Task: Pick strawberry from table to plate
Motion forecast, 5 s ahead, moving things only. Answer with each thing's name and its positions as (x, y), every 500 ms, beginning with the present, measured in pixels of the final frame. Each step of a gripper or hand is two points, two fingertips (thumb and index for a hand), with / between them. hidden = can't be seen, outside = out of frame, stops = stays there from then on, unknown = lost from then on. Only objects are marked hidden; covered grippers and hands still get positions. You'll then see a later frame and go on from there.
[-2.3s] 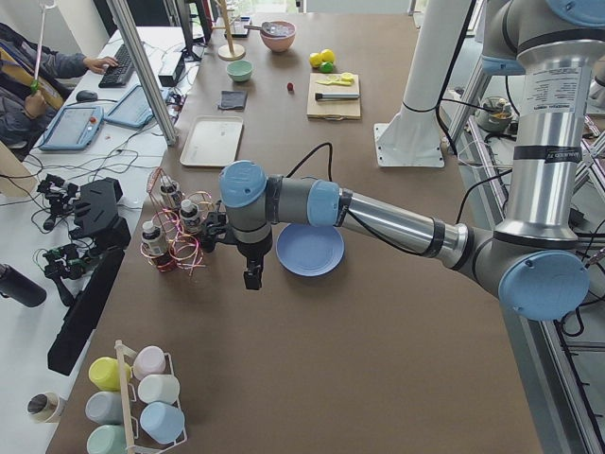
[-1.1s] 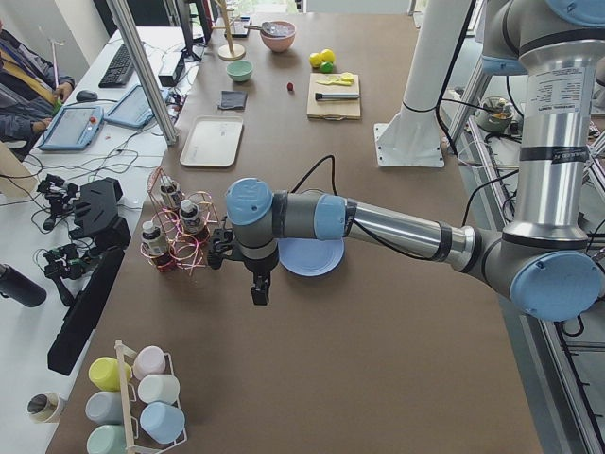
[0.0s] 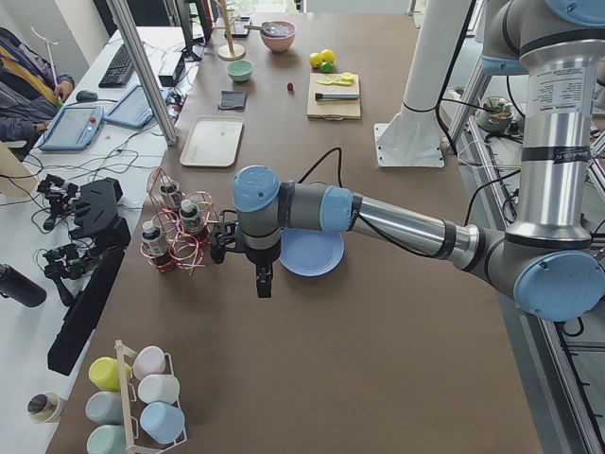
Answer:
robot's left gripper: (266, 295)/(268, 263) (266, 294)/(267, 261) (268, 298)/(269, 265) (269, 301)/(269, 268) (266, 297)/(268, 266) (263, 307)/(268, 275) (262, 305)/(268, 273) (265, 292)/(273, 262) (269, 293)/(276, 265) (276, 289)/(282, 262) (287, 286)/(291, 260)

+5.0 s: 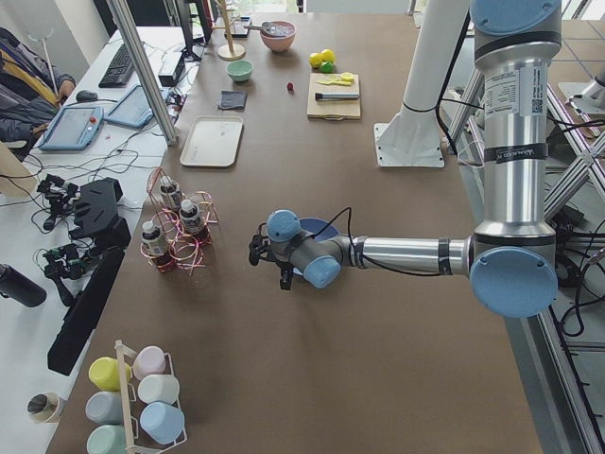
blue plate: (310, 247) (310, 247) (310, 247) (306, 222) (301, 192) (297, 153) (299, 149) (300, 144) stops
robot's left gripper: (287, 286)/(291, 261) (290, 286)/(293, 267) (297, 281)/(300, 265) (303, 273)/(304, 271) (301, 229)/(301, 228) (296, 176)/(296, 175) (303, 154)/(302, 152) (304, 157)/(304, 156) (304, 160)/(303, 158) (300, 164)/(297, 150) (291, 180)/(290, 160)
robot's right gripper: (298, 13)/(296, 6) (299, 13)/(297, 6) (298, 13)/(296, 6) (298, 12)/(296, 6) (298, 12)/(295, 6) (298, 12)/(294, 6) (297, 12)/(294, 6) (297, 12)/(294, 6) (296, 12)/(293, 6) (290, 20)/(287, 13) (287, 47)/(286, 40)

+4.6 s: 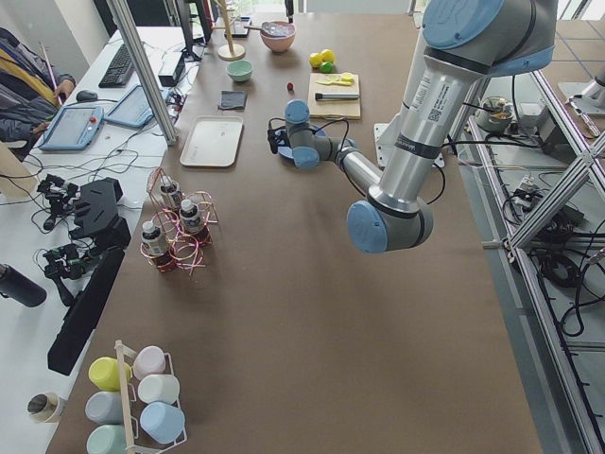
red strawberry: (290, 87) (290, 87) (290, 87) (290, 87) (290, 87) (293, 98) (297, 110) (300, 121) (302, 129) (304, 138) (305, 142)
robot's left gripper: (298, 166)/(294, 149) (288, 186)/(287, 165) (274, 198)/(273, 177) (275, 202)/(273, 180) (275, 202)/(274, 181) (274, 203)/(273, 181) (265, 216)/(267, 193) (255, 238)/(260, 214) (254, 242)/(260, 218) stops
robot's right gripper: (289, 23)/(286, 17) (288, 55)/(288, 48) (291, 82)/(290, 74) (291, 90)/(289, 81) (290, 89)/(289, 85) (284, 87)/(283, 84) (288, 102)/(287, 99) (303, 125)/(303, 122) (308, 139)/(308, 136) (306, 143)/(306, 139) (304, 141)/(304, 133)

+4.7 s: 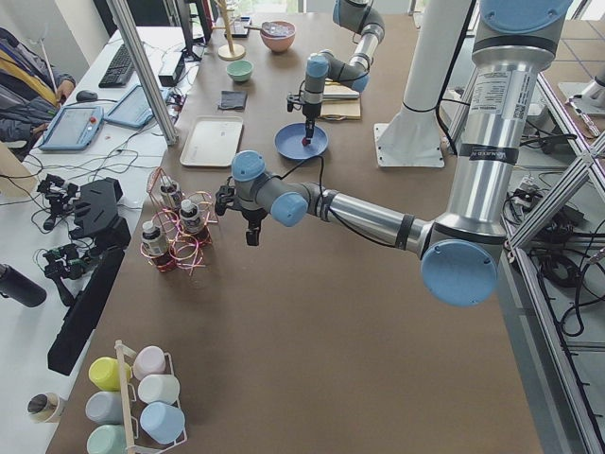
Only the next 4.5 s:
reacher stick with green handle: (51, 76) (51, 76) (51, 76) (51, 76) (51, 76) (51, 76) (49, 70) (45, 61) (40, 51) (27, 43)
human hand on the left: (46, 123)/(50, 125) (46, 123)/(50, 125) (46, 123)/(50, 125) (46, 123)/(50, 125) (46, 123)/(50, 125) (46, 123)/(50, 125) (44, 117)/(49, 120) (41, 107)/(47, 112) (38, 97)/(45, 104) (31, 87)/(39, 94)
human hand on the right: (57, 89)/(57, 96) (57, 89)/(57, 96) (57, 89)/(57, 96) (57, 89)/(57, 96) (57, 89)/(57, 96) (57, 89)/(57, 96) (52, 82)/(52, 90) (45, 71)/(43, 80) (37, 60)/(34, 69) (73, 56)/(76, 56)
robot's left gripper: (255, 244)/(261, 220) (253, 244)/(259, 220) (240, 257)/(251, 231) (240, 280)/(253, 251) (243, 287)/(255, 258) (243, 301)/(254, 270) (241, 303)/(252, 271) (240, 304)/(251, 271) (242, 313)/(252, 279) (242, 306)/(252, 272)
robot's right gripper: (306, 143)/(306, 138) (296, 130)/(297, 119) (283, 78)/(282, 70) (283, 31)/(280, 23) (288, 10)/(284, 3) stops

